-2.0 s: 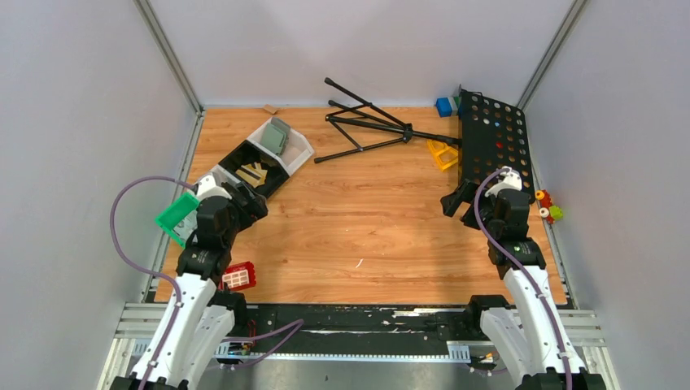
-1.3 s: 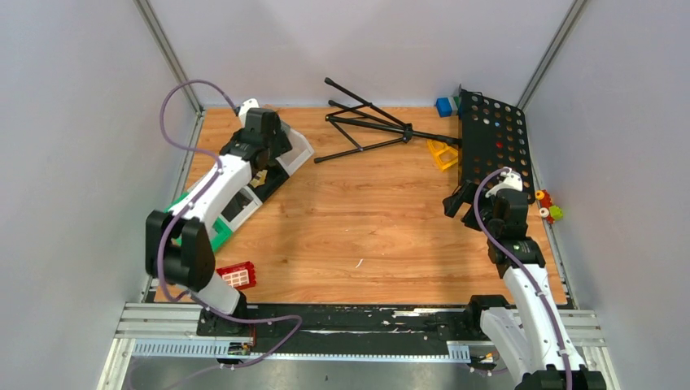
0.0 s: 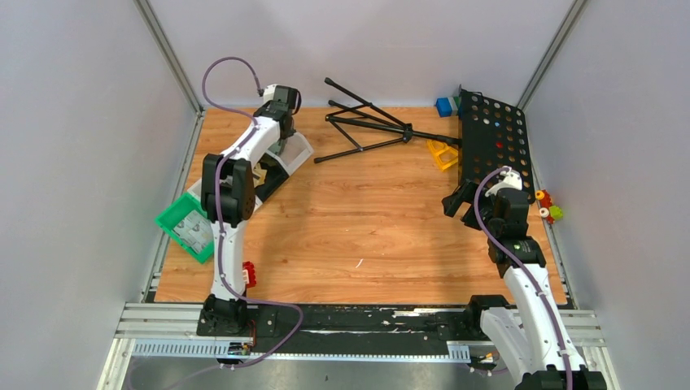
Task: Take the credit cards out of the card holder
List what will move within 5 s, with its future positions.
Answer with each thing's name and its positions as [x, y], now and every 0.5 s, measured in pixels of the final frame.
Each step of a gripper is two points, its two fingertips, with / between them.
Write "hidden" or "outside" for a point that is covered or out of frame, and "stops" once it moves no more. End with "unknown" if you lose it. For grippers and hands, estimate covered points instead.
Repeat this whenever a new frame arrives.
green card holder: [274, 139] [275, 137] [295, 148] [353, 220] [348, 231] stops
robot's left gripper: [274, 136]/[281, 134] [267, 135]/[267, 135] [291, 136]/[291, 136] [343, 222]/[345, 221] [320, 223]/[336, 223] [323, 227]/[323, 227] [329, 233]/[329, 233] [339, 251]/[339, 251] [325, 234]/[330, 234] [327, 222]/[338, 223] [336, 231]/[343, 232]
robot's right gripper: [445, 200]/[471, 210] [443, 200]/[469, 210] [434, 198]/[457, 205] [401, 224]/[421, 224] [386, 246]/[402, 244] [381, 240]/[381, 240] [373, 231]/[373, 231] [359, 210]/[359, 210] [366, 209]/[374, 209] [368, 230]/[380, 233] [363, 229]/[369, 231]

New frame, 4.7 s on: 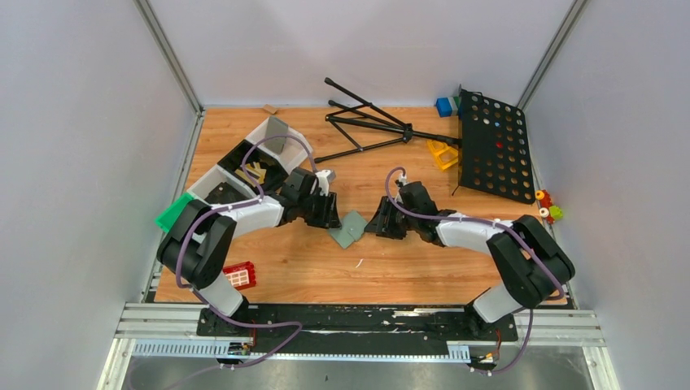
green card holder: [348, 229] [354, 231] [354, 231] [355, 231] [359, 231] [363, 232] [359, 235] [356, 234] [353, 233] stops
robot's left gripper: [332, 225]/[342, 227] [338, 237]/[344, 238] [338, 236]/[344, 236] [335, 233]/[343, 232] [341, 228]/[348, 228] [339, 234]/[347, 234] [349, 241]/[355, 239] [351, 238]/[351, 238] [346, 237]/[346, 237] [345, 233]/[345, 233] [340, 236]/[340, 236]
robot's right gripper: [366, 230]/[375, 232] [363, 228]/[368, 230] [354, 226]/[370, 229] [354, 230]/[371, 228] [361, 228]/[369, 227] [369, 231]/[374, 232] [364, 233]/[368, 235] [356, 230]/[370, 230] [362, 232]/[374, 231] [380, 225]/[392, 224] [370, 227]/[384, 225]

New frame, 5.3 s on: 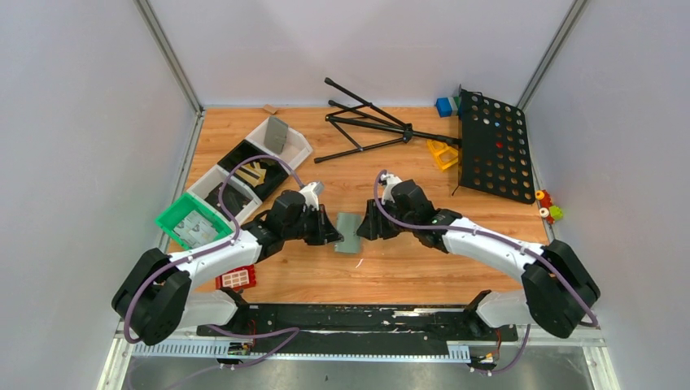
robot's left gripper: [342, 237]/[342, 237] [342, 238]/[342, 238] [333, 238]/[341, 238] [327, 243]/[352, 246] [335, 237]/[358, 246] [340, 238]/[355, 244] [343, 241]/[354, 245] [326, 233]/[331, 234] [317, 233]/[336, 235] [336, 229]/[357, 237] [339, 229]/[346, 231]

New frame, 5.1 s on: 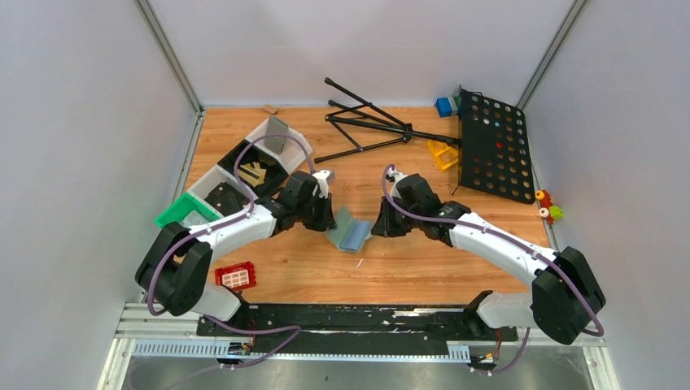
green card holder: [349, 232] [350, 240] [349, 246] stops
robot's left gripper: [336, 227]/[337, 228] [329, 237]/[329, 237] [327, 242]/[327, 242] [325, 245]/[325, 245] [327, 247]/[327, 247] [335, 243]/[348, 242] [336, 242]/[345, 241] [336, 246]/[336, 246] [331, 245]/[331, 245] stops
robot's right gripper: [374, 231]/[374, 231] [391, 241]/[393, 241] [377, 242]/[398, 242] [374, 252]/[388, 253] [377, 251]/[377, 251] [372, 239]/[372, 239] [369, 238]/[369, 238] [358, 235]/[361, 235] [358, 242]/[376, 243] [364, 245]/[382, 245] [368, 233]/[375, 232]

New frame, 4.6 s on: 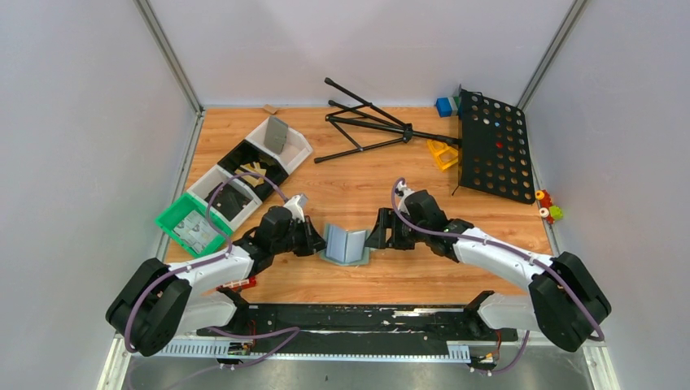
green card holder: [345, 246] [346, 248] [350, 249] [353, 250] [355, 251] stops
robot's left gripper: [329, 245]/[329, 245] [329, 248]/[330, 248] [328, 248]/[333, 247] [331, 245]/[340, 243] [334, 247]/[339, 246] [339, 247]/[344, 246] stops
robot's right gripper: [367, 244]/[383, 244] [363, 233]/[367, 233] [353, 248]/[353, 248] [352, 251]/[352, 251] [355, 253]/[355, 253] [356, 252]/[356, 252] [353, 252]/[353, 252] [353, 252]/[353, 252] [354, 251]/[358, 251] [348, 243]/[365, 244] [348, 238]/[361, 241]

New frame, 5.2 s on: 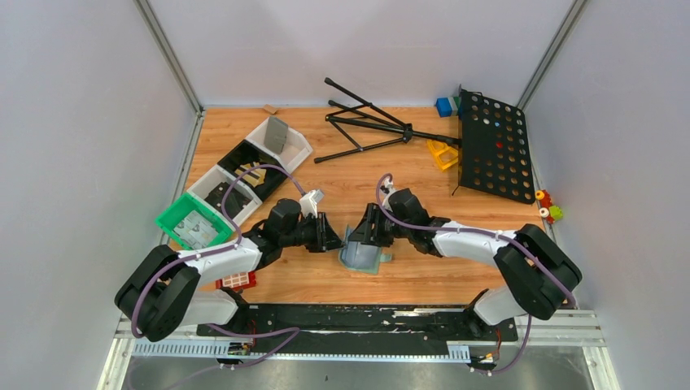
robot's right gripper: [350, 238]/[359, 240] [357, 243]/[364, 244] [363, 234]/[376, 234] [350, 238]/[365, 239] [352, 241]/[363, 242] [348, 237]/[364, 238] [350, 239]/[364, 240] [362, 246]/[374, 246] [367, 237]/[376, 237] [365, 251]/[366, 251] [365, 251]/[365, 251]

